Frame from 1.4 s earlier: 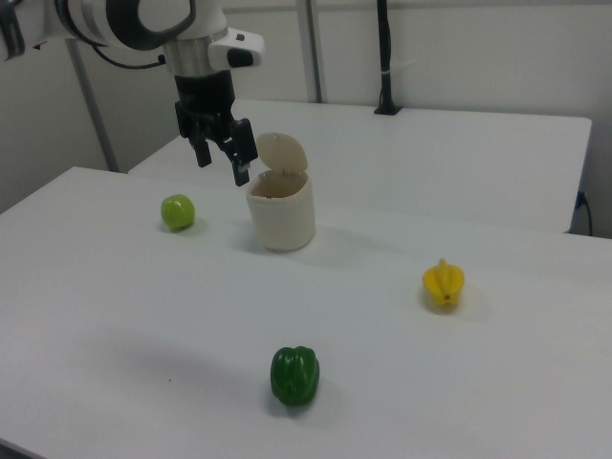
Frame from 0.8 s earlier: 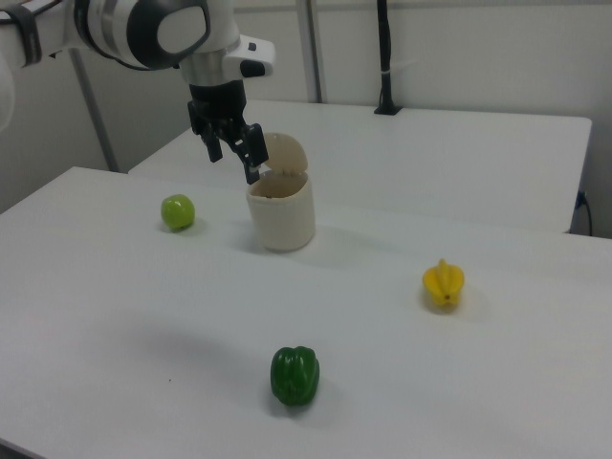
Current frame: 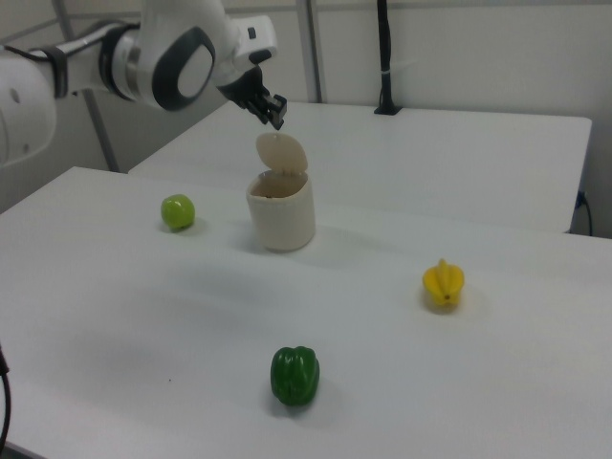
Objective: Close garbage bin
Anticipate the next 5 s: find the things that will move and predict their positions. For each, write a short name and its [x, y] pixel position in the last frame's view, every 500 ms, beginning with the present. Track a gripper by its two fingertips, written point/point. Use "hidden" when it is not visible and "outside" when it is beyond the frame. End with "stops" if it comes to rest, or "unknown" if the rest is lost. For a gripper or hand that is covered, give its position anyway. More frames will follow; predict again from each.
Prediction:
beige garbage bin lid: [282, 154] [282, 154] [282, 154] [282, 154] [282, 157] [281, 167] [280, 178] [279, 184] stops
black robot gripper: [265, 122]/[278, 128] [275, 116]/[285, 120] [286, 109]/[292, 112] [287, 113]/[292, 116] [284, 126]/[288, 129] [279, 151]/[284, 154] [275, 176]/[279, 178] [272, 189]/[276, 191] [271, 189]/[275, 191] [256, 185]/[262, 187] [235, 179]/[244, 182]

